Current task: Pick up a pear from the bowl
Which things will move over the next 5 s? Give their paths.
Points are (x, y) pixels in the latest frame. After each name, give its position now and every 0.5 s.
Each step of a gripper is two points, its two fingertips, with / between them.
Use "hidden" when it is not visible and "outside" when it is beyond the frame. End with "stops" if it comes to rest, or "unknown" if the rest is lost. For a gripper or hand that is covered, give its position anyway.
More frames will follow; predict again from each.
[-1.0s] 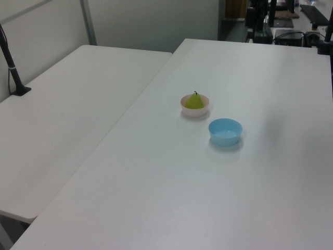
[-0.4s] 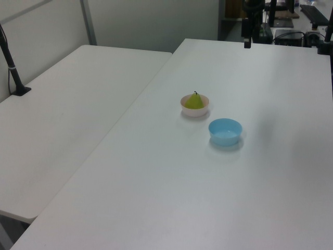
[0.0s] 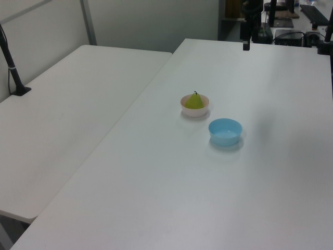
green pear: (195, 103) (195, 103) (195, 103) (195, 103) (195, 102) (191, 92) (209, 74) (235, 71) (237, 83) stops
gripper: (254, 41)/(246, 50) (234, 48)/(224, 57) (207, 77)/(198, 87) (199, 94)/(191, 105) (198, 99)/(193, 107) (195, 90)/(190, 97) (209, 72)/(205, 78) (239, 67)/(237, 73) (239, 80)/(236, 86) (240, 68)/(235, 78) (255, 34)/(250, 41)

